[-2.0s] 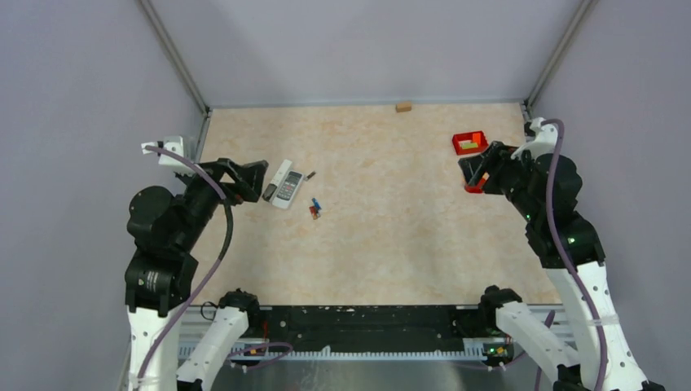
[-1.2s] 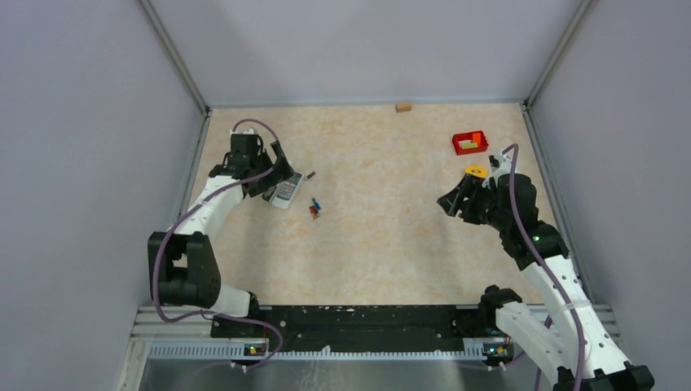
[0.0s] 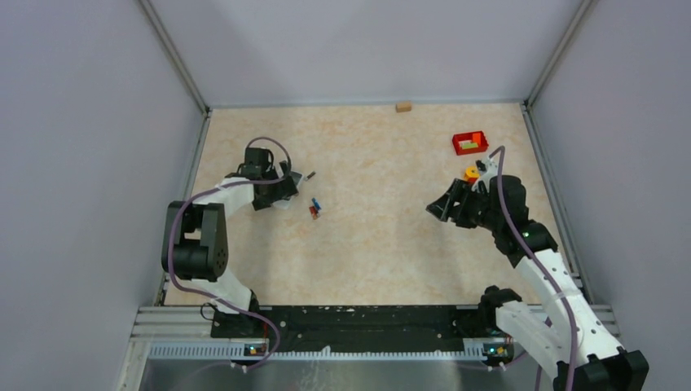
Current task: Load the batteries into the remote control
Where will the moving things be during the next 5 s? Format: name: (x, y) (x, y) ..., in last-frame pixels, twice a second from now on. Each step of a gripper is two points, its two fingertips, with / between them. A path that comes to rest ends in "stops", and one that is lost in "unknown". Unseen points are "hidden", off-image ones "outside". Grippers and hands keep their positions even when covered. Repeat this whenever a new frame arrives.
white remote control: (287, 189) (291, 189) (295, 188) (297, 189) (297, 187) (325, 178) (350, 170) (352, 170) (347, 179) (348, 199) (351, 205)
robot's left gripper: (271, 204)/(297, 193) (284, 202)/(309, 194) (285, 190)/(305, 184) (289, 189)/(306, 187) (290, 185)/(308, 181) (337, 178)/(345, 172) (349, 171)/(353, 164) (351, 171)/(353, 163) (338, 170)/(352, 165) (333, 187)/(349, 183) (340, 200)/(348, 197)
robot's right gripper: (429, 206)/(446, 210) (426, 206)/(443, 210) (426, 210)/(441, 215) (420, 210)/(434, 215) (408, 211)/(421, 218) (372, 204)/(380, 210) (350, 191)/(352, 194) (342, 188)/(343, 189) (338, 195)/(346, 194) (343, 221)/(358, 215) (339, 223)/(354, 216)

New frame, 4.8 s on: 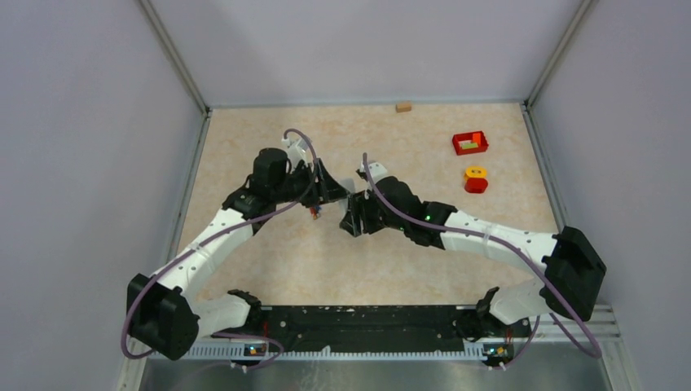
white remote control: (350, 206) (352, 203) (354, 195) (357, 172) stops
robot's left gripper: (338, 197)/(349, 193) (343, 202)/(345, 201) (348, 190)/(350, 189) (354, 162)/(355, 160) stops
robot's right gripper: (342, 224)/(357, 217) (339, 226)/(353, 218) (355, 213)/(376, 208) (373, 191)/(381, 201) (373, 177)/(372, 184) (366, 176)/(366, 184) (367, 178)/(366, 180) (371, 182)/(371, 184) (368, 180)/(367, 189) (370, 186)/(370, 192) (372, 188)/(372, 192)

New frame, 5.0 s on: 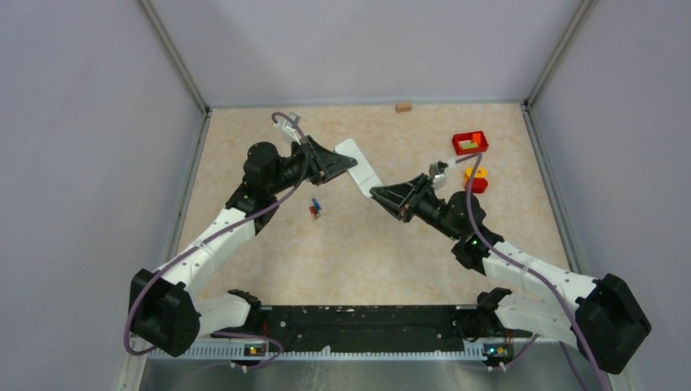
white remote control: (360, 167) (358, 170) (355, 172) (353, 172) (346, 176) (338, 181) (334, 185) (334, 186) (333, 187) (336, 193) (342, 199)
white battery cover: (371, 188) (370, 190) (368, 190) (367, 190) (376, 195) (383, 215) (379, 228) (378, 232) (382, 237) stops
robot's left gripper: (353, 161)/(354, 159) (352, 163)/(354, 162) (350, 166)/(352, 164) (350, 168)/(352, 166) (343, 172)/(346, 170) (333, 175)/(336, 175) (330, 181)/(334, 181) (329, 182)/(333, 182) (329, 182)/(332, 182) (334, 188)/(337, 188) (345, 197)/(346, 199)
robot's right gripper: (372, 189)/(372, 192) (371, 189)/(371, 194) (370, 192)/(370, 194) (367, 192)/(367, 196) (373, 191)/(373, 192) (386, 215)/(386, 215) (376, 232)/(377, 233) (376, 228)/(377, 229) (389, 231)/(393, 232) (359, 223)/(370, 218) (341, 228)/(342, 224)

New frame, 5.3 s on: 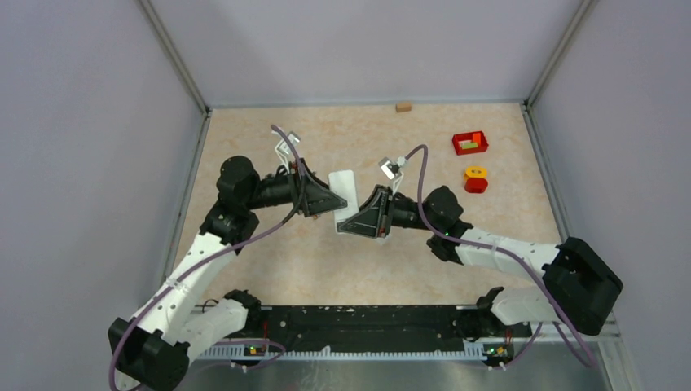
white remote control: (345, 202) (337, 196) (311, 182) (263, 181) (251, 184) (250, 186) (248, 187) (284, 189) (326, 197) (329, 203) (315, 196)
blue battery: hidden hidden hidden (316, 203) (316, 203) (316, 203) hidden hidden (365, 214) (373, 224) (359, 220)
robot's left gripper: (344, 195)/(346, 201) (344, 200)/(345, 202) (320, 185)/(323, 186) (260, 184)/(265, 182) (255, 189)/(260, 186) (254, 191)/(259, 189) (252, 192)/(257, 189) (292, 191)/(297, 191) (335, 205)/(338, 205) (335, 207)/(338, 208) (320, 198)/(323, 197)
robot's right gripper: (338, 226)/(338, 223) (329, 220)/(329, 218) (334, 216)/(340, 209) (319, 207)/(329, 206) (317, 207)/(323, 205) (313, 206)/(319, 204) (317, 202)/(318, 202) (355, 210)/(356, 210) (365, 209)/(366, 208) (375, 223)/(376, 222) (360, 219)/(361, 219)

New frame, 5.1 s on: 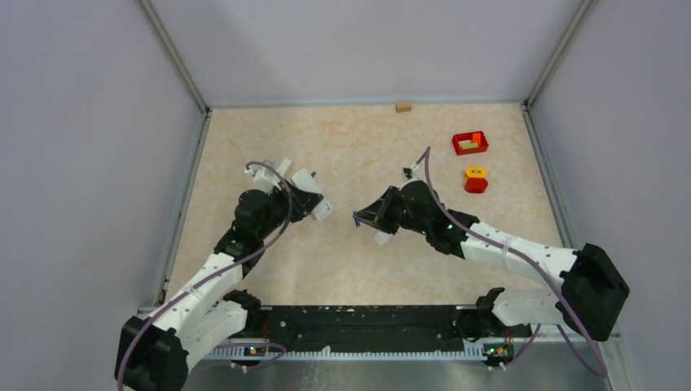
white remote control: (312, 194) (312, 187) (315, 185) (315, 185) (315, 185) (316, 187) (317, 192) (317, 192) (317, 189) (320, 190) (332, 189)
blue battery: (356, 219) (341, 208) (332, 206) (329, 205) (327, 204) (328, 206) (329, 207) (328, 206) (329, 205) (331, 205) (338, 208)
robot's left gripper: (318, 196)/(321, 195) (319, 187)/(322, 185) (321, 185)/(324, 183) (321, 184)/(324, 183) (321, 184)/(324, 183) (322, 187)/(325, 186) (324, 194)/(327, 192) (325, 194)/(328, 192) (325, 191)/(328, 189) (325, 191)/(329, 190) (337, 191)/(340, 191)
robot's right gripper: (356, 215)/(357, 216) (342, 203)/(342, 204) (333, 205)/(334, 207) (331, 205)/(331, 206) (328, 202)/(329, 203) (330, 203)/(331, 204) (330, 204)/(332, 208) (329, 202)/(332, 209) (329, 203)/(330, 204) (327, 190)/(339, 212) (346, 207)/(367, 211)

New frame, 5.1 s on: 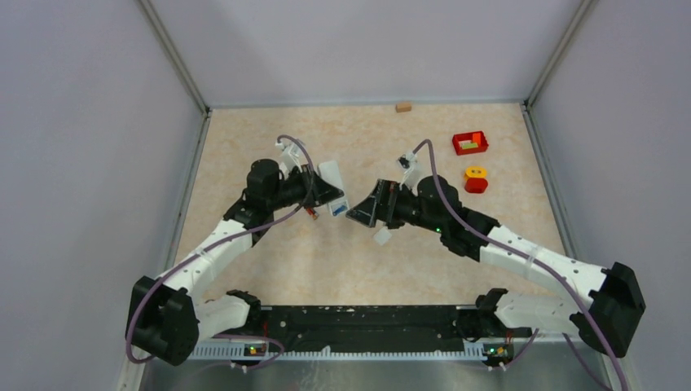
white remote control: (334, 189) (340, 198) stops
blue battery: (339, 208) hidden (340, 224) (340, 224) hidden hidden hidden hidden hidden hidden hidden
robot's left gripper: (339, 192)/(342, 192) (346, 203)/(349, 204) (347, 205)/(349, 205) (347, 206)/(349, 207) (347, 207)/(349, 207) (348, 206)/(350, 206) (348, 206)/(350, 206) stops
robot's right gripper: (348, 212)/(369, 212) (337, 228)/(353, 219) (331, 225)/(346, 217) (331, 223)/(341, 218) (330, 223)/(339, 218) (331, 223)/(339, 219) (332, 221)/(338, 218) stops

